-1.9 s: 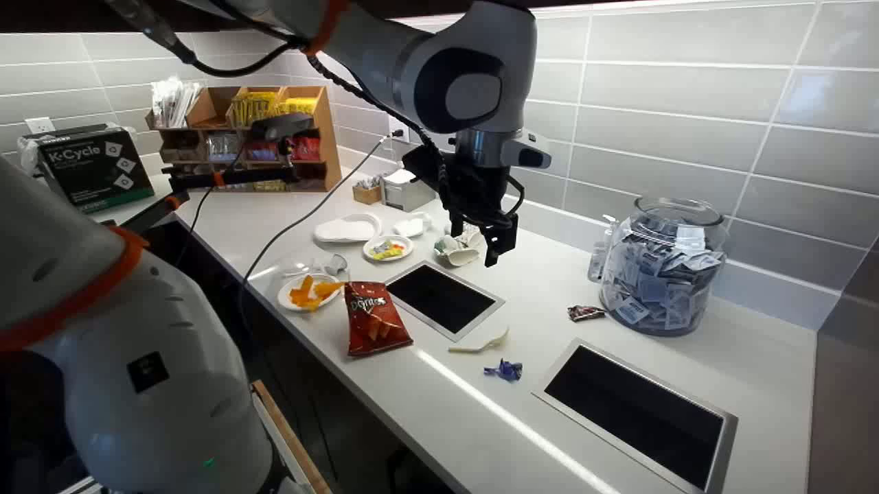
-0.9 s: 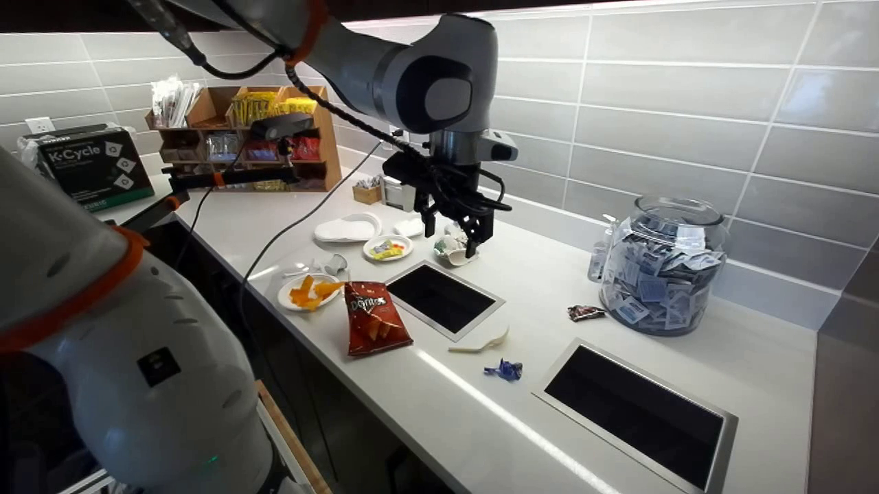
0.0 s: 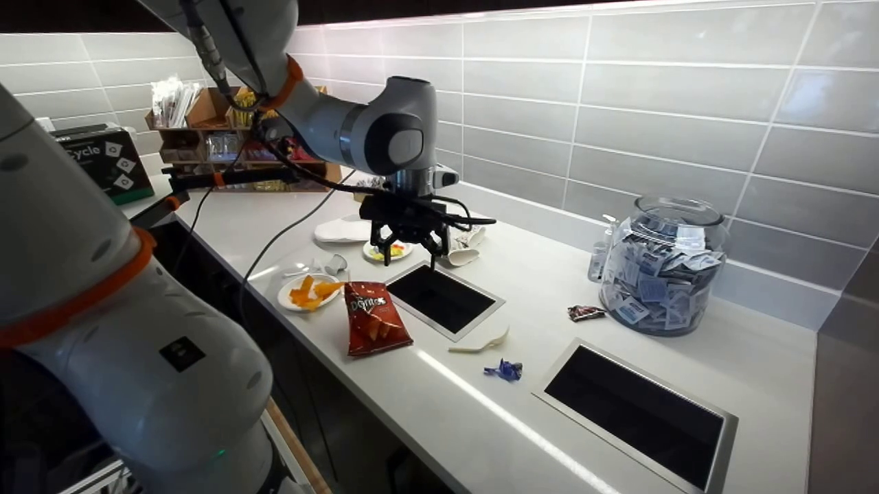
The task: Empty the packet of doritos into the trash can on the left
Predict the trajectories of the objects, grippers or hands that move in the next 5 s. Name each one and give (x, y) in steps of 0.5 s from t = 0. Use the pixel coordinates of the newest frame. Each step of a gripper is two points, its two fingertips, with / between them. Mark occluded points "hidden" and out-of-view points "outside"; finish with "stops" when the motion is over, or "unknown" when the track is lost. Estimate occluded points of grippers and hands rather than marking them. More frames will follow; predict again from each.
red Doritos bag: (375, 318) (375, 318) (375, 318) (375, 318) (375, 318) (375, 318) (375, 319) (375, 321) (378, 321) (396, 308) (411, 296)
gripper: (432, 270)/(390, 265) (429, 267)/(387, 264) (410, 268)/(369, 273) (402, 275)/(363, 287) (395, 286)/(356, 297) (391, 295)/(353, 305) (386, 307)/(348, 317) (385, 315)/(352, 324) (382, 320)/(371, 323) (396, 309)/(396, 309) (424, 281)/(423, 282)

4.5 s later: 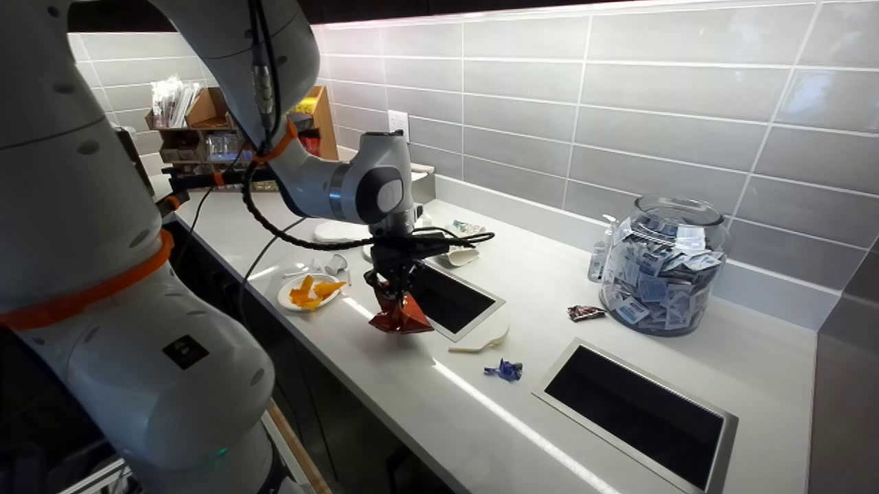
red Doritos bag: (397, 307) (412, 295) (426, 284) (438, 271) (446, 259) (452, 250) (455, 245) (456, 242) (456, 238) (456, 232) (456, 230)
gripper: (398, 307)/(398, 307) (425, 280)/(425, 280) (433, 276)/(432, 276) (437, 267)/(437, 268) (447, 251)/(447, 252) (453, 243)/(453, 244) (455, 236)/(455, 237) (454, 234)/(454, 234) (458, 227)/(457, 227) stops

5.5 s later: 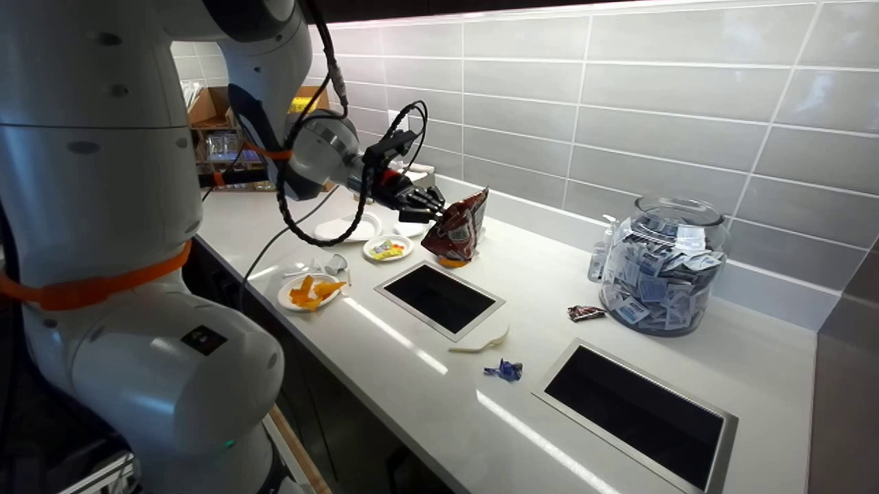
red Doritos bag: (457, 228) (457, 228) (461, 233) (462, 235) (461, 237) (462, 238) stops
gripper: (456, 219)/(456, 220) (456, 220)/(456, 220) (460, 224)/(459, 224) (462, 226)/(462, 226) (461, 227)/(461, 228) (461, 229)/(461, 229) (462, 232)/(462, 233) stops

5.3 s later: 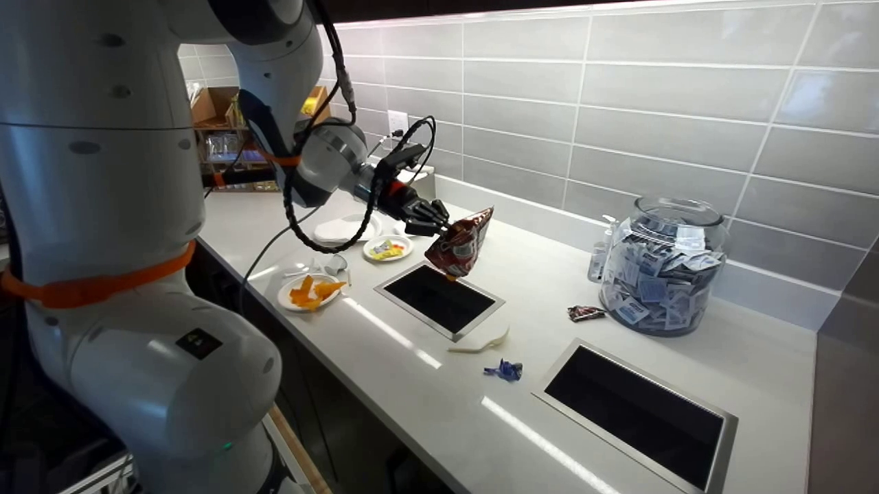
red Doritos bag: (460, 244) (458, 243) (459, 243) (461, 247) (449, 252) (438, 262) (428, 272) (419, 284) (428, 301) (448, 304) (456, 316)
orange tortilla chips: (450, 277) (441, 311) hidden hidden hidden hidden hidden hidden hidden hidden hidden
gripper: (460, 235)/(460, 235) (458, 234)/(458, 234) (460, 234)/(460, 234) (462, 241)/(462, 241) (452, 245)/(451, 245) (432, 258)/(431, 258) (423, 265)/(423, 266) (423, 278)/(422, 278) (429, 298)/(428, 298) (452, 291)/(452, 291) (458, 306)/(458, 305)

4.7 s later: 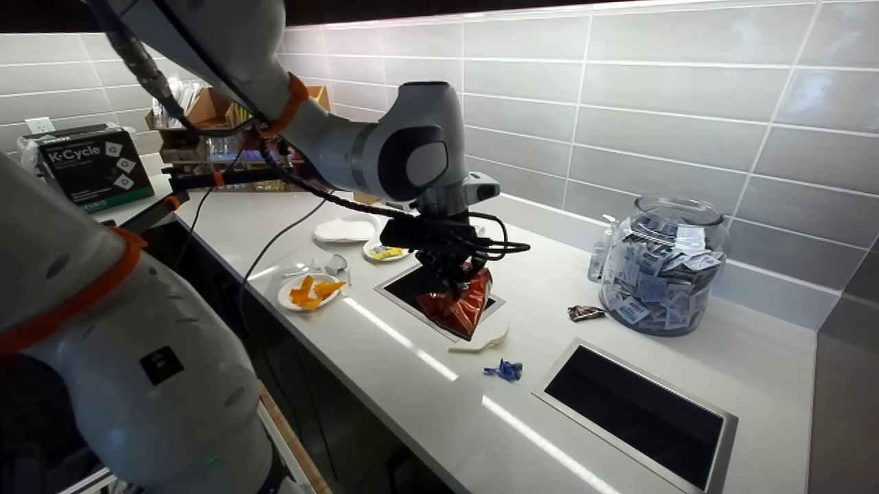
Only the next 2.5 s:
red Doritos bag: (457, 303) (455, 326) (449, 349) (444, 368) stops
gripper: (457, 296)/(457, 296) (455, 318)/(455, 318) (454, 336)/(449, 335) (468, 339)/(437, 331) (467, 323)/(421, 312) (444, 295)/(397, 282)

